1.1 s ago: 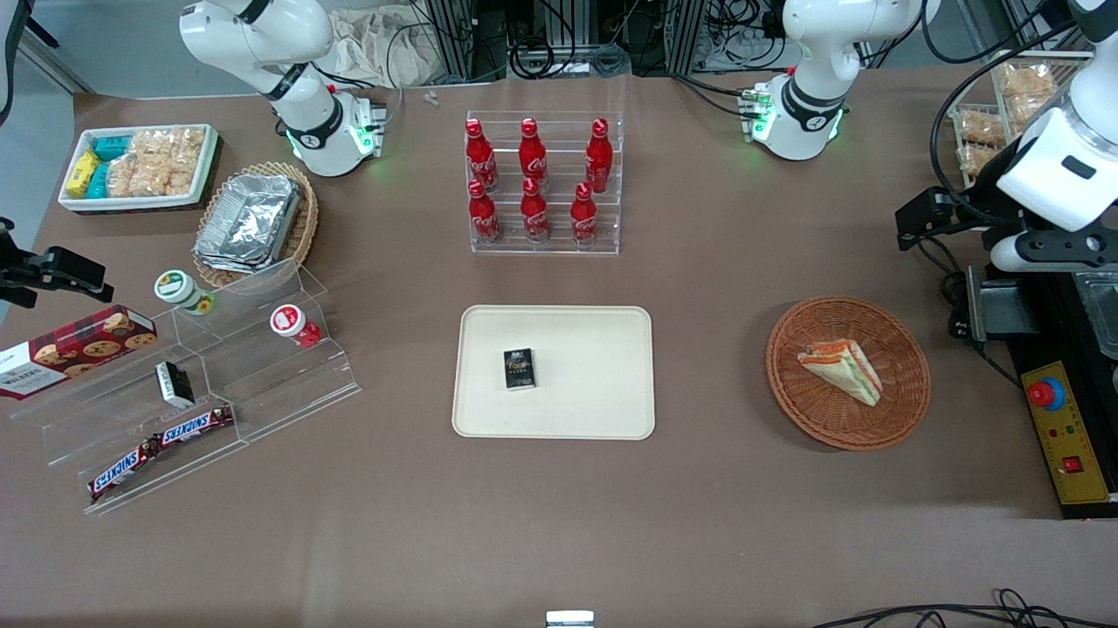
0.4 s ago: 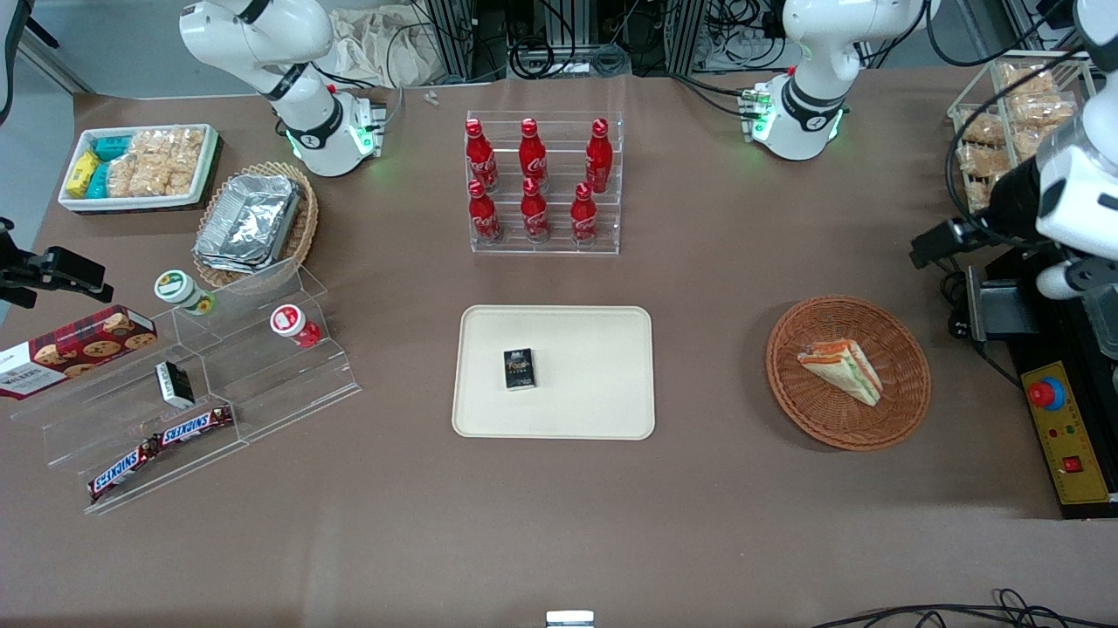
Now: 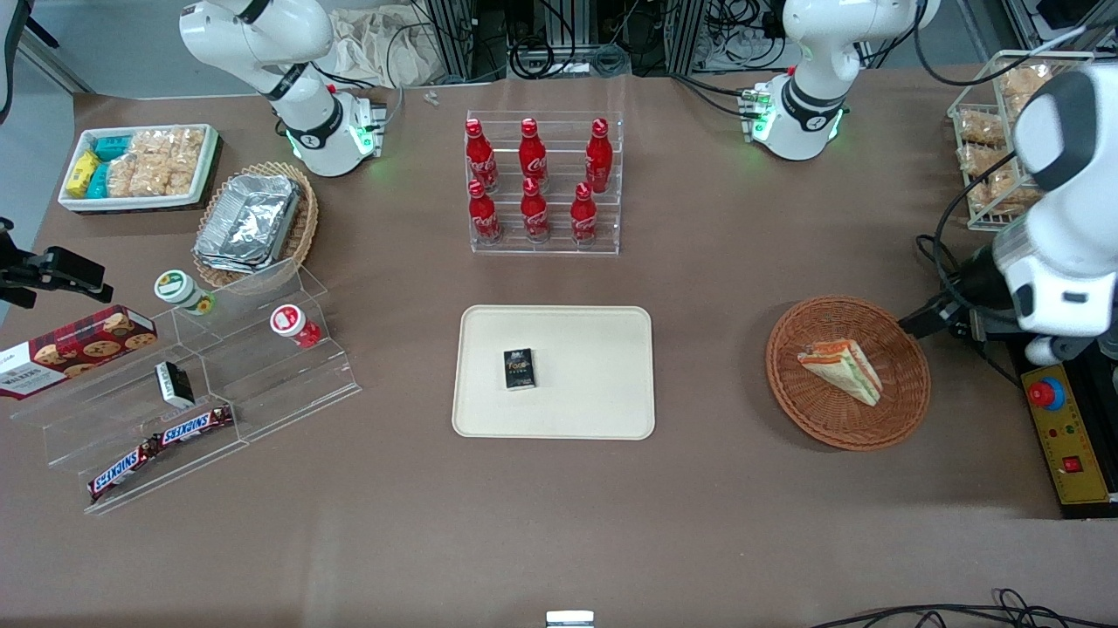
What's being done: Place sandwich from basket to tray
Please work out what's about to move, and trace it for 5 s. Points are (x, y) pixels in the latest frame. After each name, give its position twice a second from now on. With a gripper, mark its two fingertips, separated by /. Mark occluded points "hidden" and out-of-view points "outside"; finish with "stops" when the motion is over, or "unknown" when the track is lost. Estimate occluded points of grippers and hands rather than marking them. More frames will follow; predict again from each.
wrapped triangular sandwich: (844, 368) (844, 368) (844, 368) (846, 369) (851, 367) (838, 342) (787, 354) (751, 363) hidden hidden hidden
gripper: (913, 339)/(954, 301) (872, 382)/(900, 343) (844, 398)/(865, 358) (840, 387)/(852, 363) (861, 381)/(869, 365) (838, 346)/(847, 338) (786, 348)/(798, 344) (710, 356)/(722, 355) (622, 361)/(632, 362) (609, 360)/(618, 361) (615, 367)/(641, 369)

